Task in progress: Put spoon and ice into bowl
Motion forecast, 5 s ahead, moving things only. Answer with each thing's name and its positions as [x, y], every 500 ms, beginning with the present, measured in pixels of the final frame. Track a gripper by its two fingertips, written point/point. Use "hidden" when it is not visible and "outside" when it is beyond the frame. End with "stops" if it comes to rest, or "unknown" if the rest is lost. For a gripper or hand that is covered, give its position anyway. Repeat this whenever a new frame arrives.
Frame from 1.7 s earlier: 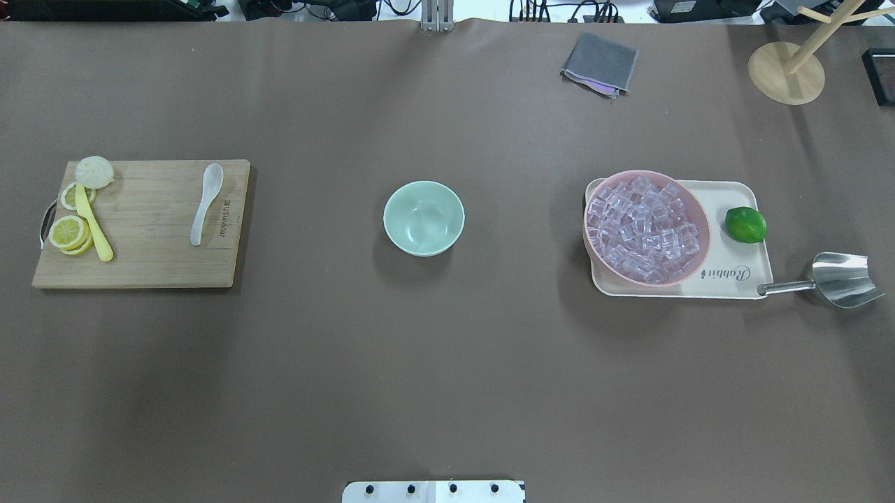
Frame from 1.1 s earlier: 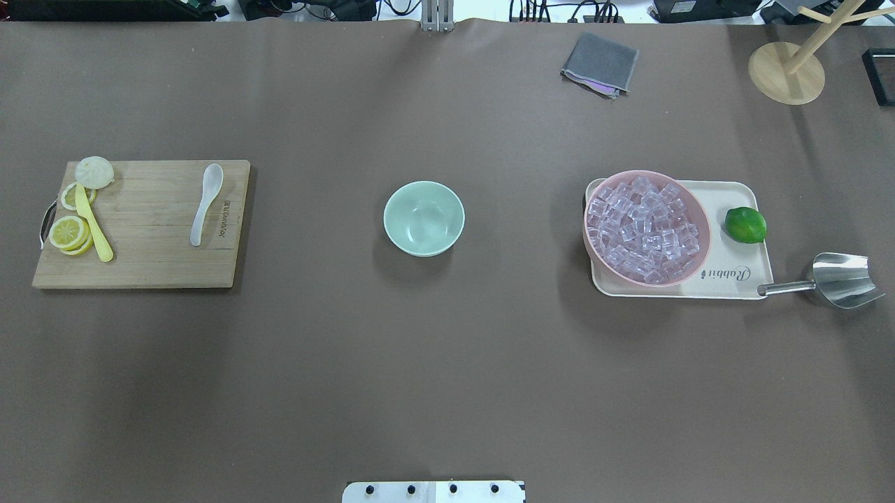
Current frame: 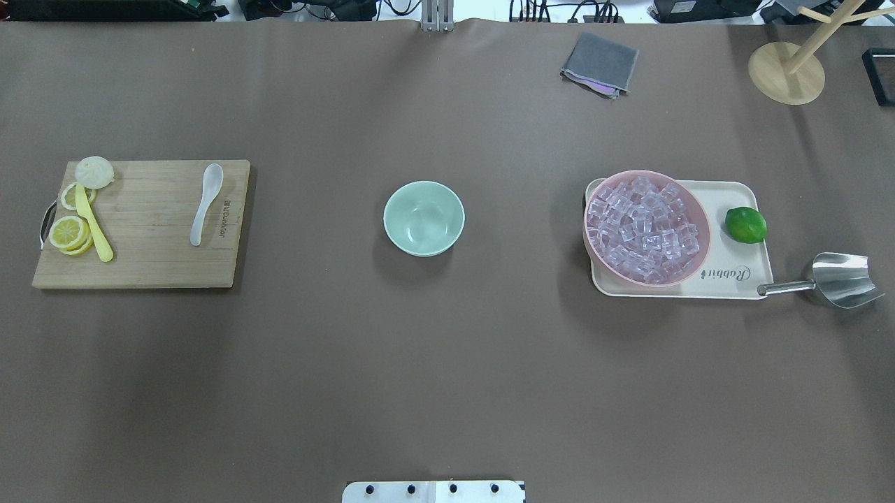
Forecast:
robot's left gripper: outside outside outside outside/[39, 135] [119, 146]/[165, 157] [157, 173]/[206, 186] [169, 192]/[216, 204] [184, 201]/[217, 207] [191, 205]/[208, 208] stops

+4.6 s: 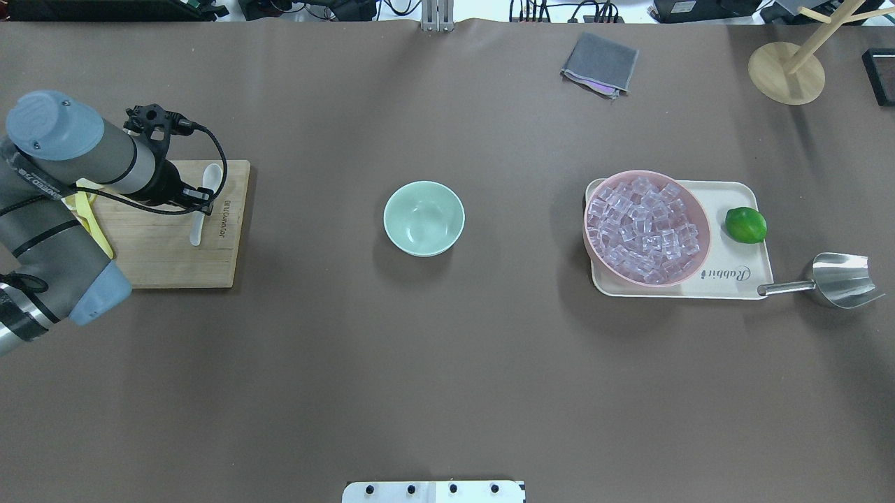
white spoon: [206, 201] [206, 201] [212, 195] [232, 181] [272, 171] [299, 164] [308, 164] [311, 167] [312, 169] [313, 173] [316, 176]
robot's left gripper: [193, 206]/[209, 209] [196, 208]/[211, 212] [206, 205]/[215, 207] [228, 184]/[238, 186] [260, 173]/[269, 175] [294, 173]/[303, 175] [303, 174]/[312, 176] [302, 175]/[312, 177] [303, 177]/[313, 179] [306, 181]/[315, 184] [308, 184]/[317, 187]
robot's right gripper: outside outside outside outside outside [791, 160]/[851, 167] [678, 175]/[738, 178] [646, 191]/[701, 190] [636, 193]/[689, 191] [636, 202]/[684, 199] [641, 207]/[685, 204]

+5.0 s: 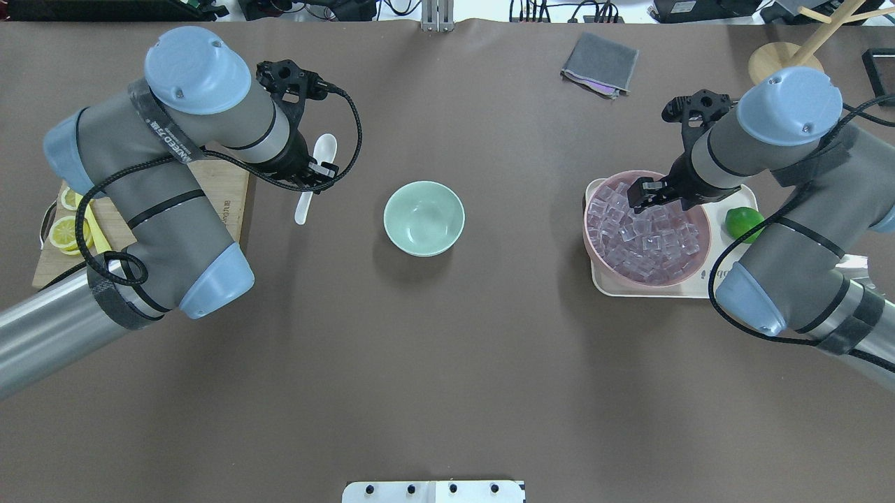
clear ice cube: [640, 210] [640, 210] [642, 211] [641, 211] [639, 209] [640, 207] [640, 206] [639, 205] [639, 205] [639, 204] [646, 191]
robot's right gripper: [640, 207]/[685, 203] [645, 208]/[686, 205] [646, 210]/[678, 207] [641, 208]/[674, 205] [639, 204]/[671, 202] [641, 203]/[673, 200] [640, 203]/[667, 200] [639, 202]/[662, 200] [639, 202]/[661, 199] [645, 200]/[657, 199] [643, 189]/[656, 188]

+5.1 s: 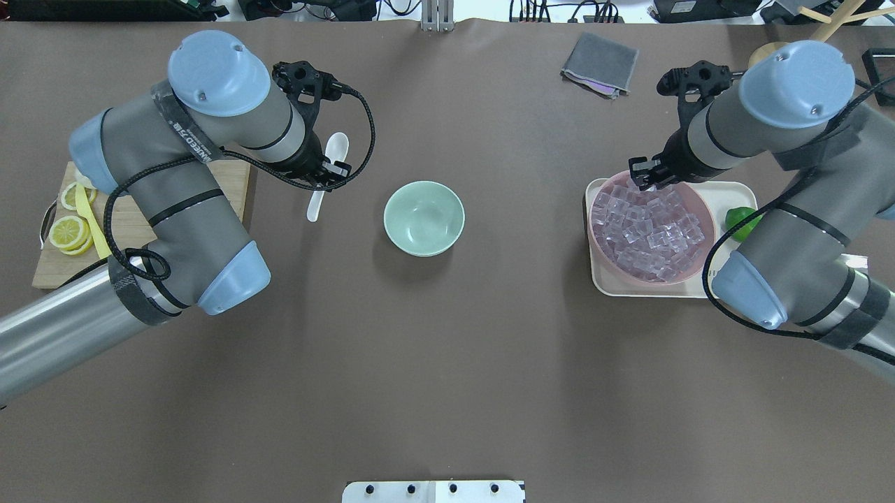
white spoon: [327, 175] [361, 180] [396, 209] [416, 232] [423, 236] stops
clear ice cube: [647, 187] [642, 166] [633, 156] [628, 153] [619, 150] [571, 147] [456, 152] [420, 187] [413, 204] [423, 211] [424, 211]
robot's left gripper: [320, 182]/[329, 185] [351, 187]/[361, 189] [392, 223]/[401, 225] [408, 236]/[418, 237] [386, 215]/[433, 223] [294, 146]/[345, 162] [212, 88]/[265, 107] [190, 77]/[243, 95] [183, 81]/[236, 99] [163, 88]/[216, 106] [19, 76]/[78, 101]
robot's right gripper: [645, 184]/[658, 183] [640, 160]/[654, 160] [628, 150]/[641, 151] [625, 148]/[638, 149] [618, 146]/[632, 147] [556, 132]/[570, 134] [469, 147]/[482, 150] [433, 191]/[446, 193] [423, 193]/[454, 198] [494, 161]/[550, 166] [722, 137]/[778, 122]

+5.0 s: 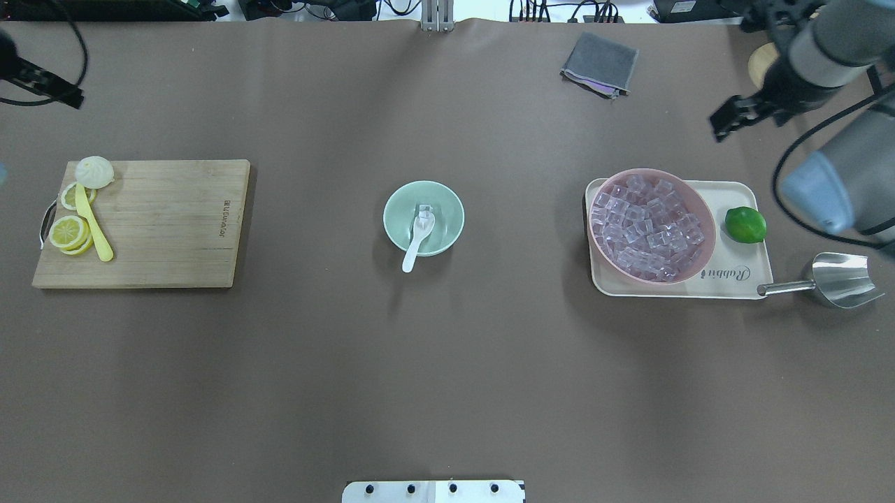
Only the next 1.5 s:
robot's left gripper: [28, 77]/[86, 101] outside outside outside
robot's right gripper: [712, 137]/[768, 123] outside outside outside

